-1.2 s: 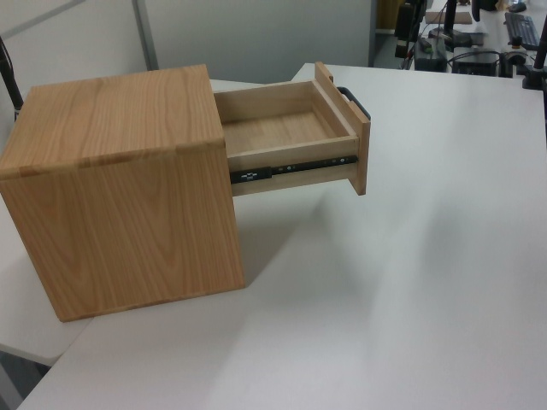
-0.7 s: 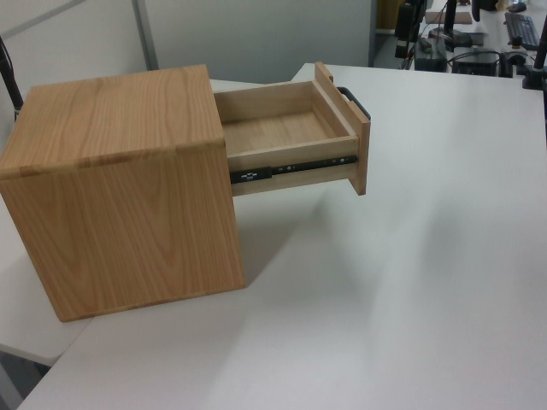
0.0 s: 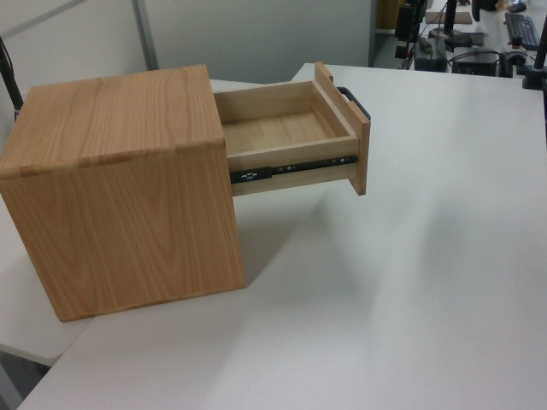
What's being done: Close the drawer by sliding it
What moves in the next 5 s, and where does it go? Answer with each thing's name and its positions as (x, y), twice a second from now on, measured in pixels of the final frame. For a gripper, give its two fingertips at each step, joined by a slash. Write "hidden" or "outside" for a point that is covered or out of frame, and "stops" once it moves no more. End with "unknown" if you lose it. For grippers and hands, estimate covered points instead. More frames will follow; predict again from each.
wooden drawer with black handle: (285, 133) (285, 133) (285, 133) (285, 133) (285, 133) (278, 134) (255, 137) (221, 141) (192, 145) (173, 147) (163, 149)
gripper: (411, 43)/(401, 58) (411, 43)/(403, 59) (410, 48)/(415, 64) (406, 69)/(415, 82) (389, 101)/(389, 102) (365, 119)/(364, 119) (335, 121)/(335, 121) (299, 123)/(298, 123) (269, 123)/(269, 122) (248, 125)/(248, 125) (237, 126)/(236, 126)

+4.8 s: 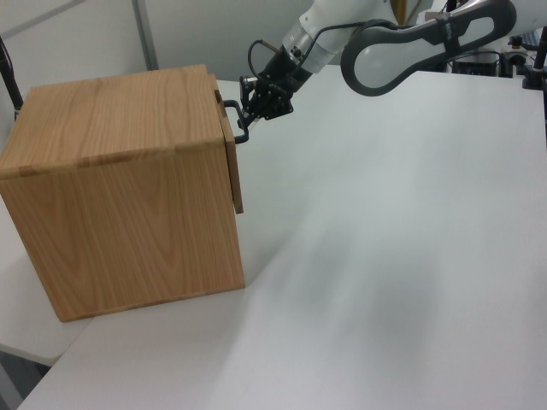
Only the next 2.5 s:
gripper: (241, 126)/(241, 126) (235, 125)/(235, 125) (254, 119)/(242, 114) (333, 88)/(297, 86) (408, 62)/(380, 73) (416, 48)/(402, 61)

